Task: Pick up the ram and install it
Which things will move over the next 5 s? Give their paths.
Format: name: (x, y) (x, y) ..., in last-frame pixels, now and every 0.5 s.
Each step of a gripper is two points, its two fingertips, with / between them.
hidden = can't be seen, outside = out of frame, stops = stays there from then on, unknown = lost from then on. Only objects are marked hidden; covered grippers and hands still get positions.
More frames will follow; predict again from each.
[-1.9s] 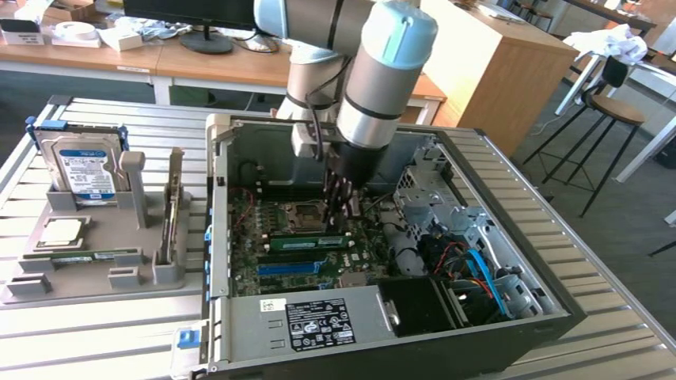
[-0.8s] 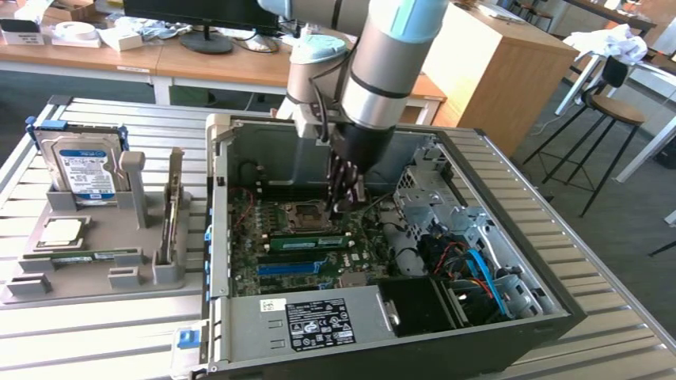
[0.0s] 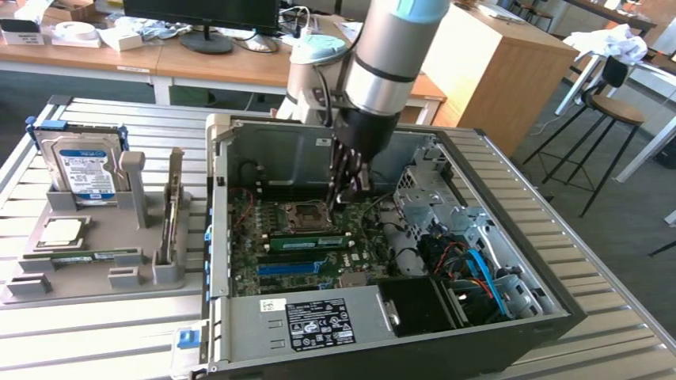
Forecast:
gripper: (334, 204)/(336, 211) (336, 198)/(338, 205) (338, 192)/(340, 199) (339, 186)/(342, 193) (341, 180)/(343, 187) stops

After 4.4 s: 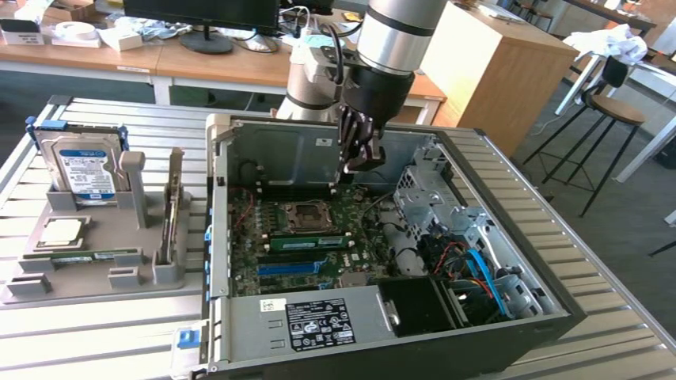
gripper: (343, 182)/(343, 182) (343, 182)/(343, 182) (343, 182)/(343, 182) (345, 182)/(345, 182) (349, 182)/(349, 182) (354, 182)/(354, 182) (359, 181)/(359, 181) (364, 181)/(364, 181) stops

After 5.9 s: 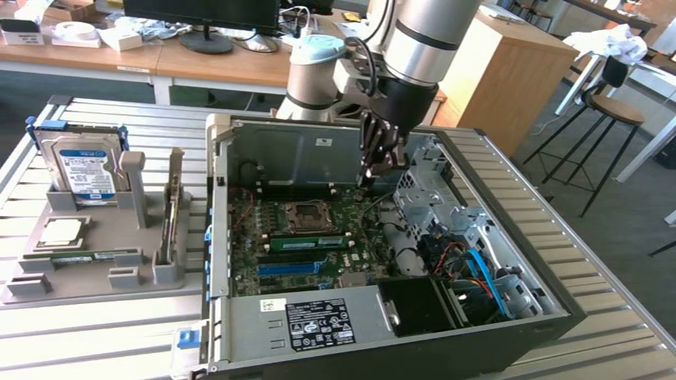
gripper: (364, 186)/(364, 186) (364, 187)/(364, 187) (363, 188)/(363, 188) (363, 189)/(363, 190) (362, 191)/(362, 191) (362, 192)/(362, 192) (361, 193)/(361, 193) (361, 195)/(361, 195) stops

